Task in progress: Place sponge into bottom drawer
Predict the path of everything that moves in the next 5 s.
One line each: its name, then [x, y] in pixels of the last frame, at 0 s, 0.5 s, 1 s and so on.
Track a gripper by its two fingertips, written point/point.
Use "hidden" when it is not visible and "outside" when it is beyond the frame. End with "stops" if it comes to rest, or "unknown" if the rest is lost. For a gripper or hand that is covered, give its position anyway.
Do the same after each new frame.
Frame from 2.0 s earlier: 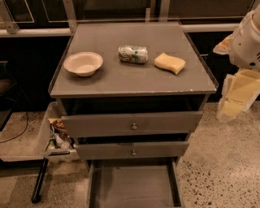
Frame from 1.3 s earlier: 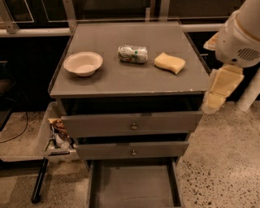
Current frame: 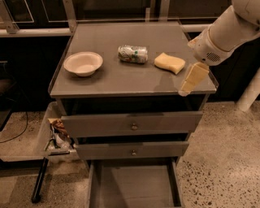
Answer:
robot gripper with yellow fingers: [182, 94]/[188, 44] [173, 87]/[188, 45] [167, 82]/[185, 47] [165, 82]/[183, 47] [165, 82]/[181, 48] [164, 79]/[179, 49] [165, 75]/[178, 50] [165, 71]/[173, 55] [166, 68]/[171, 56] [167, 67]/[172, 56] [169, 67]/[173, 56]

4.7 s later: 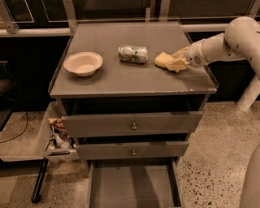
yellow sponge: [170, 63] [171, 63] [178, 67] [185, 77] [191, 98] [195, 113] [191, 124] [185, 139] [178, 151] [175, 156] [172, 160]
robot gripper with yellow fingers: [167, 67]/[172, 56] [170, 68]/[173, 56] [177, 73]/[179, 58] [184, 85]/[187, 68] [190, 106]/[192, 89] [193, 120]/[195, 104] [189, 131]/[192, 115] [183, 146]/[186, 131] [177, 158]/[180, 144] [174, 164]/[177, 150] [171, 167]/[174, 153]

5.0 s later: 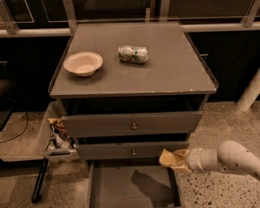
yellow sponge: [172, 160] [165, 168] [161, 172] [157, 173] [153, 174] [148, 175] [144, 176] [142, 177] [142, 178] stops
robot gripper with yellow fingers: [171, 167]/[174, 153] [164, 175]/[167, 162] [160, 178]/[163, 166] [156, 180]/[159, 167] [152, 181]/[155, 169] [147, 181]/[150, 170] [143, 182]/[146, 171] [141, 183]/[144, 172] [141, 185]/[144, 172] [141, 187]/[144, 173] [142, 193]/[147, 169]

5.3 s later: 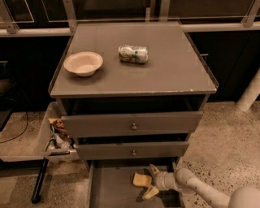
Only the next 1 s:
robot gripper with yellow fingers: [144, 197]/[150, 165] [150, 199]/[156, 164] [159, 201]/[166, 162]

